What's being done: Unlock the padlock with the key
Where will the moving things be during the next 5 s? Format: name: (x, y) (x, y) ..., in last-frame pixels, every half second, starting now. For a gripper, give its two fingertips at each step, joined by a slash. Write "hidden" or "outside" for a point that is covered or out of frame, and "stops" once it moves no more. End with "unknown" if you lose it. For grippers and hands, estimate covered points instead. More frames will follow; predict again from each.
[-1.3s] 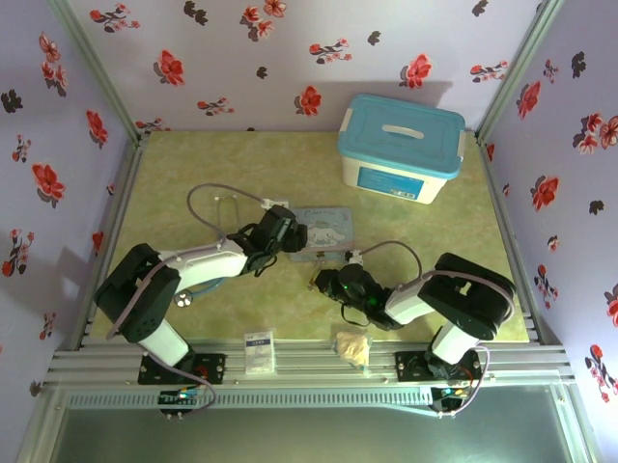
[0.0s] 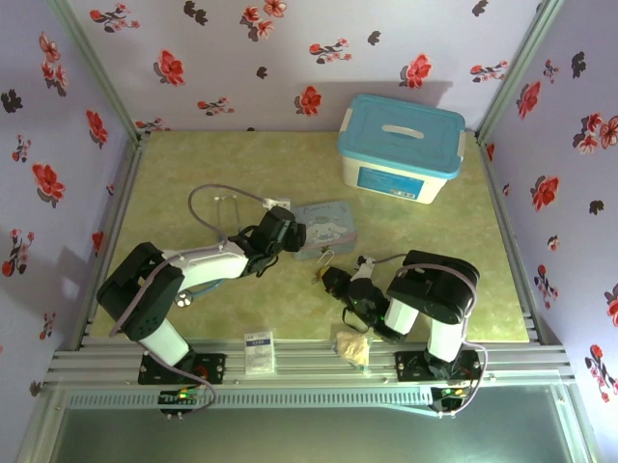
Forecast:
brass padlock with key: (323, 269) (328, 263) (332, 256) (337, 255) (346, 260) (354, 265) hidden hidden hidden (364, 272) (369, 274)
robot's left gripper: (284, 228)/(299, 228) (283, 227)/(299, 228) (284, 227)/(299, 229) (287, 228)/(302, 230) (287, 228)/(302, 230) (287, 229)/(302, 230) (279, 230)/(302, 233) (282, 234)/(308, 238) (285, 248)/(314, 256) (282, 256)/(311, 264) (278, 255)/(307, 261)
robot's right gripper: (326, 269)/(326, 269) (326, 259)/(327, 260) (334, 253)/(335, 254) (342, 256)/(343, 257) (341, 245)/(341, 246) (355, 264)/(356, 264) (365, 273)/(366, 274) (393, 280)/(394, 281) (369, 260)/(370, 261) (362, 267)/(363, 267) (369, 272)/(370, 273)

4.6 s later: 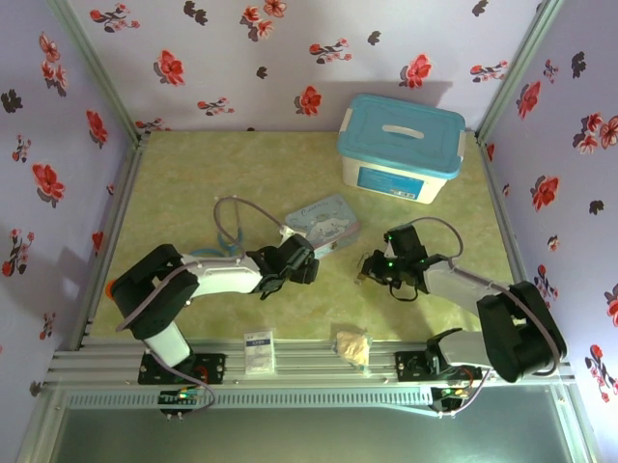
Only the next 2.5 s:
brass padlock with key: (364, 272) (371, 274) (381, 278) stops
robot's left gripper: (281, 257)/(310, 264) (276, 254)/(304, 259) (265, 245)/(292, 247) (252, 231)/(283, 233) (180, 217)/(216, 214) (156, 221)/(191, 216)
robot's right gripper: (364, 270)/(366, 271) (372, 272)/(374, 273) (378, 272)/(390, 275) (383, 249)/(414, 255) (418, 226)/(453, 233) (421, 214)/(454, 222)

